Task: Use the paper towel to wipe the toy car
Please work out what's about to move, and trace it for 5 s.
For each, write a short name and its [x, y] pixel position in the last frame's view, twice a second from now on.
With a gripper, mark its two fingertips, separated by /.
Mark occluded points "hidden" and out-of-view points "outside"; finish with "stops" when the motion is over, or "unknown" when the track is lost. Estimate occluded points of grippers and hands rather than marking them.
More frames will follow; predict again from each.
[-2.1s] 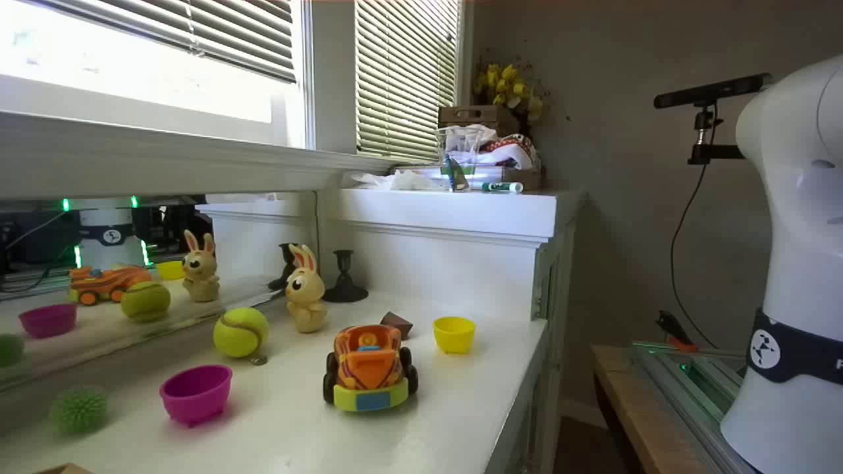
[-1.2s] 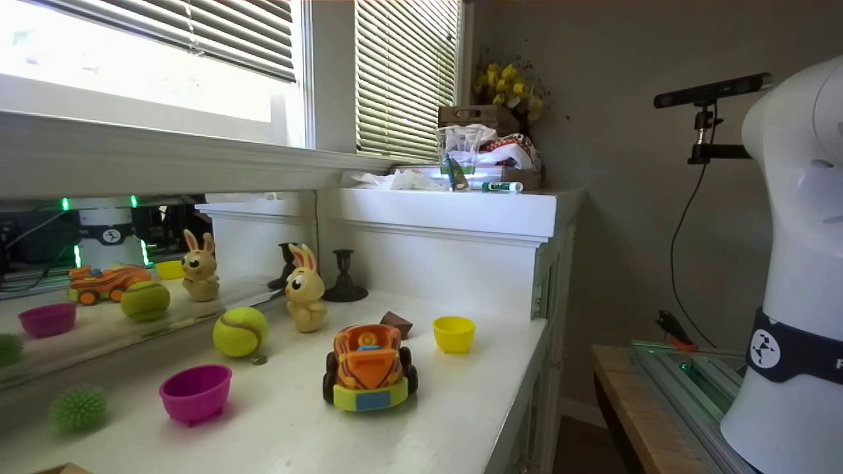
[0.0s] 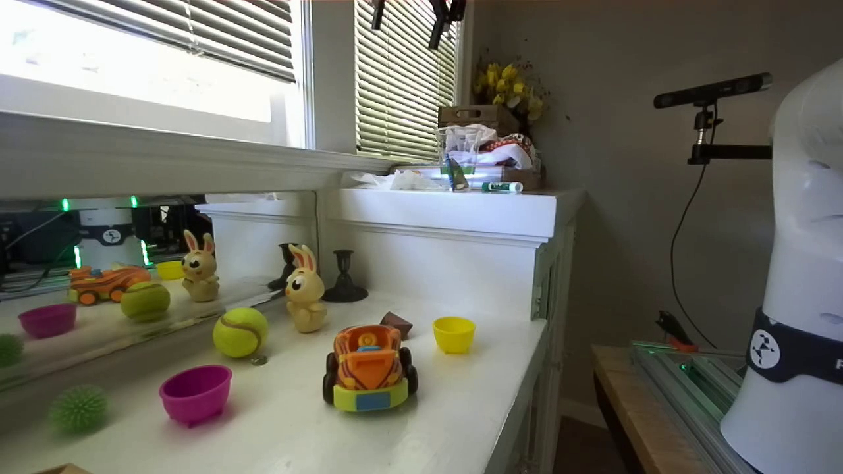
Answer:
white paper towel: [395, 182] [395, 182] [395, 182] [395, 182] [395, 182] [395, 182] [395, 182] [395, 182] [392, 182] [387, 180] [376, 165]
gripper: [430, 51]/[377, 34] [431, 62]/[381, 47] [415, 86]/[367, 73] [408, 111]/[364, 101] [403, 135]/[361, 127] [404, 158]/[364, 152] [414, 172]/[374, 169] [418, 182]/[378, 180] [410, 188]/[384, 187] [396, 187]/[392, 187] [385, 161]/[384, 161]

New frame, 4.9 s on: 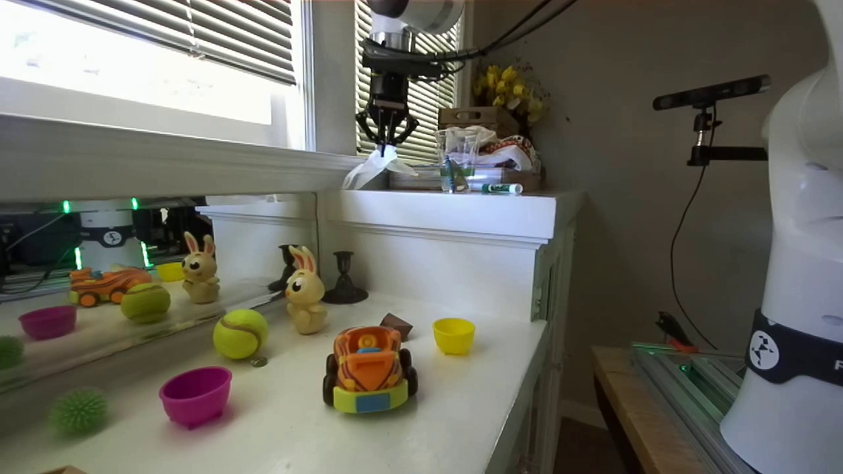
white paper towel: [377, 166] [371, 156] [390, 181] [398, 238] [399, 293] [385, 313] [369, 320] [372, 319] [371, 320] [364, 325] [397, 325]
gripper: [386, 165]/[385, 165] [387, 149]/[386, 149] [410, 168]/[409, 168] [418, 225]/[417, 226] [424, 287]/[422, 288] [395, 316]/[394, 317] [367, 316]/[366, 316] [400, 325]/[399, 326] [376, 317]/[375, 317] [387, 323]/[386, 324] [413, 327]/[412, 328]

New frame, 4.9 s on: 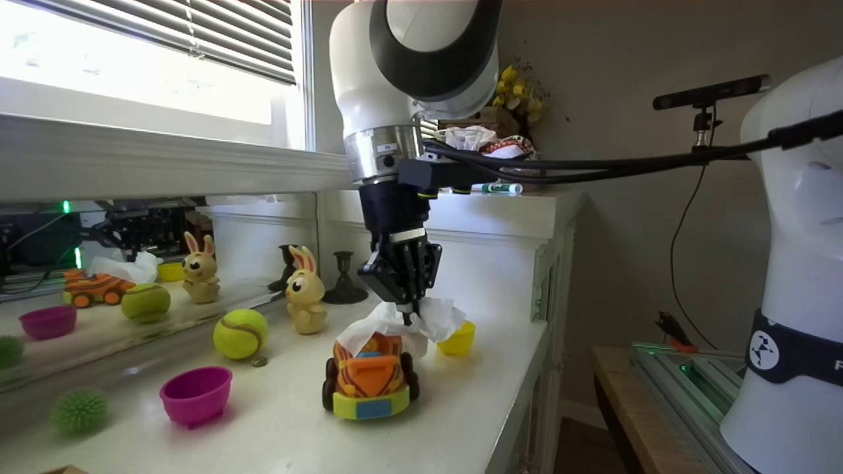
white paper towel: [402, 325] [363, 324] [380, 325] [398, 324] [360, 324] [340, 333] [386, 324] [367, 324] [331, 328] [382, 321] [376, 303]
gripper: [417, 328]/[416, 328] [371, 320]/[369, 320] [387, 326]/[386, 327] [417, 327]/[416, 328] [371, 325]/[370, 325] [357, 329]/[356, 329] [403, 326]/[402, 326] [382, 327]/[380, 327] [347, 324]/[345, 324] [395, 321]/[394, 321] [398, 304]/[397, 305]

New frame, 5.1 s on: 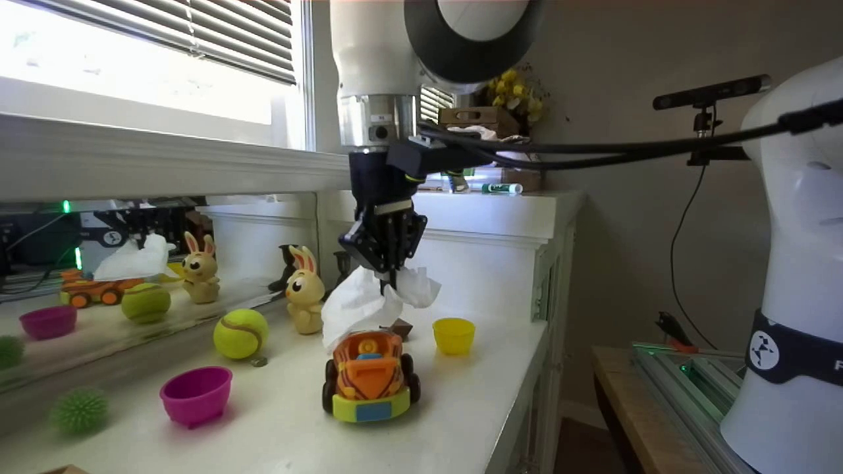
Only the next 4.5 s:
white paper towel: [374, 300] [339, 187] [348, 140] [373, 143] [387, 165] [393, 176] stops
gripper: [392, 294]/[390, 295] [353, 185]/[351, 185] [355, 125]/[354, 124] [381, 139]/[379, 139] [393, 162]/[392, 162] [399, 175]/[398, 175] [401, 180]/[395, 181] [403, 150]/[374, 151] [418, 107]/[371, 108] [430, 100]/[386, 97]

